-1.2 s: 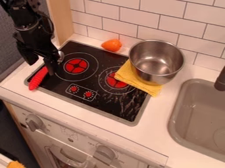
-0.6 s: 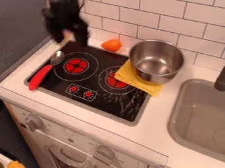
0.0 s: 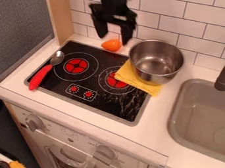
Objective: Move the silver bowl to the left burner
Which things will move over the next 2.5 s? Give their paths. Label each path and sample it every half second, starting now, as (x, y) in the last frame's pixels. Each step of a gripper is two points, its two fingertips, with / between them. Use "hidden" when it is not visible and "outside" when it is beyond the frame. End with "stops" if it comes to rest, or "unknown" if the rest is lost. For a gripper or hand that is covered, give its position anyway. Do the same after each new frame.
silver bowl: (156, 62) (156, 62) (158, 63) (157, 51) (116, 50) (76, 52)
black robot gripper: (102, 37)/(124, 44) (121, 55)/(142, 63) (128, 60)/(138, 64) (128, 49)/(133, 50) (90, 47)/(93, 49) (51, 50)/(55, 51)

